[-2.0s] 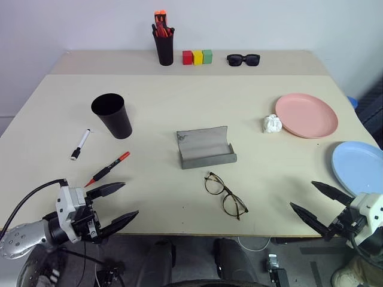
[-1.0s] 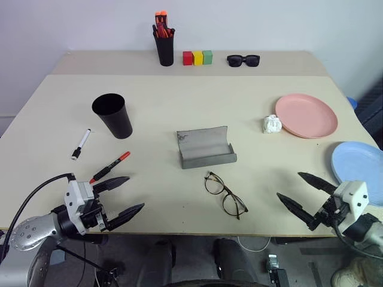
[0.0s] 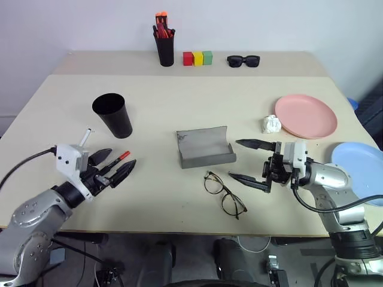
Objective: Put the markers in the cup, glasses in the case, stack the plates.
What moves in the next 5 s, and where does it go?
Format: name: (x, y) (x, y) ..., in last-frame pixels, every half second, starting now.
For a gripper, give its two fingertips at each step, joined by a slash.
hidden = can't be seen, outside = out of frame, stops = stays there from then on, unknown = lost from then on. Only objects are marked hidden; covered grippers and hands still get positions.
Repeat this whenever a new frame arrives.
red and black marker: (107, 169) (107, 169) (107, 169) (114, 171) (130, 175) (123, 73) (92, 57) (100, 77) (109, 100) (111, 110) (111, 110)
left gripper: (112, 149)/(136, 160) (109, 152)/(132, 167) (104, 152)/(127, 163) (115, 163)/(129, 168) (133, 166)/(139, 168) (121, 68)/(127, 69) (89, 51)/(95, 51) (85, 64)/(96, 59) (79, 78)/(97, 67) (49, 105)/(75, 100) (55, 149)/(73, 153)
right gripper: (235, 141)/(228, 174) (231, 151)/(230, 182) (225, 141)/(224, 175) (224, 140)/(222, 174) (224, 139)/(221, 174) (222, 129)/(217, 163) (214, 114)/(207, 147) (213, 113)/(206, 146) (212, 113)/(205, 146) (206, 121)/(201, 155) (198, 127)/(195, 161)

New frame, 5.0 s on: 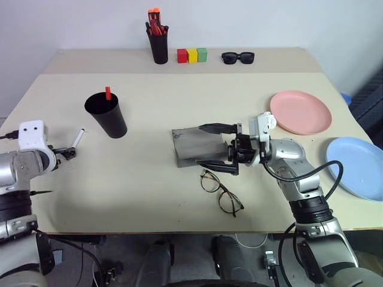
white marker with black cap: (77, 144) (74, 145) (72, 149) (11, 71) (80, 45) (99, 59) (106, 72) (110, 86) (119, 117) hidden hidden
left gripper: (55, 149)/(73, 153) (67, 142)/(79, 143) (68, 145)/(75, 145) (5, 63)/(10, 63) (78, 45)/(83, 44) (96, 58)/(102, 58) (99, 66)/(107, 65) (96, 73)/(109, 71) (90, 80)/(115, 77) (160, 81)/(178, 93) (187, 139)/(191, 154)
right gripper: (198, 127)/(195, 161) (204, 126)/(199, 160) (206, 125)/(200, 158) (206, 118)/(201, 151) (210, 114)/(203, 146) (214, 114)/(206, 146) (215, 114)/(207, 145) (215, 113)/(207, 143) (215, 112)/(206, 142) (234, 120)/(221, 146) (264, 142)/(245, 165)

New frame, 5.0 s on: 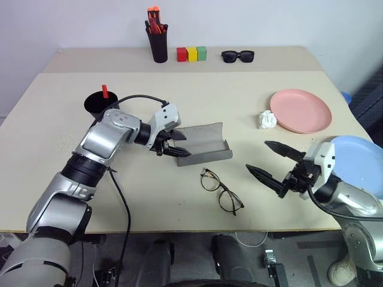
grey glasses case: (201, 145) (201, 144) (202, 143) (197, 141) (198, 144) (203, 144) (204, 143) (211, 144) (218, 143) stops
left gripper: (187, 139)/(191, 154) (186, 145)/(190, 157) (185, 152)/(188, 159) (181, 154)/(184, 158) (181, 157)/(183, 162) (186, 157)/(188, 162) (186, 155)/(189, 160) (194, 156)/(197, 162) (200, 149)/(202, 162) (190, 140)/(195, 163) (171, 158)/(172, 187)
right gripper: (264, 142)/(245, 165) (268, 141)/(247, 164) (271, 140)/(250, 163) (271, 142)/(249, 164) (266, 149)/(246, 171) (259, 158)/(241, 181) (255, 161)/(239, 186) (252, 159)/(237, 185) (252, 165)/(238, 191) (245, 172)/(237, 200) (229, 179)/(227, 203)

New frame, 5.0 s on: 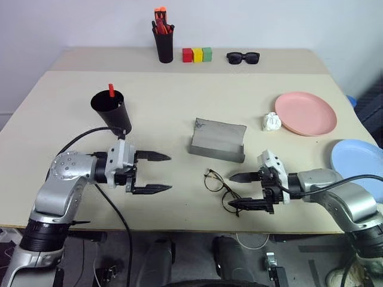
tortoiseshell eyeglasses: (224, 194) (224, 194) (224, 194) (217, 194) (212, 201) (214, 184) (214, 155) (214, 134) (218, 143) stops
left gripper: (171, 158)/(172, 187) (169, 170)/(165, 200) (170, 170)/(166, 200) (171, 172)/(169, 202) (170, 171)/(169, 201) (169, 167)/(169, 196) (163, 162)/(166, 190) (154, 156)/(162, 181) (150, 156)/(157, 180) (151, 117)/(165, 137) (193, 92)/(197, 98)
right gripper: (229, 179)/(227, 203) (224, 182)/(223, 207) (223, 185)/(225, 209) (217, 190)/(215, 211) (214, 196)/(213, 203) (216, 180)/(215, 184) (215, 154)/(214, 157) (215, 135)/(215, 138) (224, 140)/(223, 146) (230, 123)/(228, 149) (256, 142)/(241, 165)

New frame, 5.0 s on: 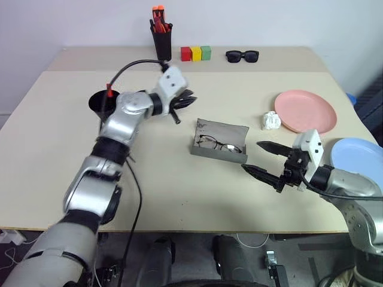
grey glasses case: (221, 142) (221, 142) (221, 142) (221, 142) (221, 142) (224, 152) (226, 155) (226, 162) stops
tortoiseshell eyeglasses: (219, 145) (219, 145) (219, 145) (219, 145) (219, 145) (224, 157) (225, 158) hidden hidden hidden hidden
blue plate: (365, 172) (365, 172) (365, 172) (365, 172) (365, 172) (365, 172) (365, 172) (365, 172) (365, 172) (365, 172) (365, 156)
left gripper: (193, 92)/(197, 98) (206, 103)/(208, 108) (209, 128)/(211, 133) (210, 112)/(212, 117) (214, 115)/(217, 118) (215, 124)/(217, 129) (217, 131)/(218, 136) (220, 150)/(220, 155) (233, 120)/(234, 126) (236, 131)/(236, 161) (229, 139)/(228, 170)
right gripper: (256, 142)/(241, 165) (260, 152)/(241, 170) (262, 157)/(242, 175) (263, 152)/(243, 171) (264, 150)/(244, 168) (264, 152)/(243, 170) (262, 148)/(241, 167) (264, 155)/(244, 173) (308, 135)/(277, 147) (350, 166)/(321, 168) (344, 153)/(324, 155)

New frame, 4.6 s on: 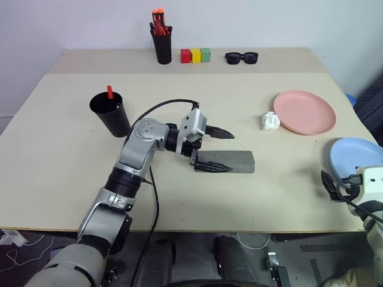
blue plate: (365, 172) (365, 153) (365, 134) (327, 111) (306, 109) stops
crumpled white paper ball: (271, 123) (271, 123) (271, 123) (271, 123) (271, 123) (274, 116) (279, 103) (287, 98) (304, 116) stops
left gripper: (235, 138)/(233, 169) (227, 139)/(227, 170) (219, 140)/(221, 171) (211, 136)/(218, 164) (207, 133)/(217, 160) (203, 132)/(215, 158) (199, 131)/(212, 156) (196, 129)/(210, 154) (190, 130)/(205, 153) (154, 148)/(172, 166) (141, 157)/(160, 175)
right gripper: (349, 167)/(321, 170) (343, 149)/(324, 151) (336, 131)/(327, 132) (304, 108)/(294, 113) (281, 101)/(266, 111) (278, 97)/(261, 106) (282, 95)/(269, 100) (290, 97)/(278, 98) (308, 109)/(288, 113) (305, 126)/(284, 141) (321, 148)/(299, 164)

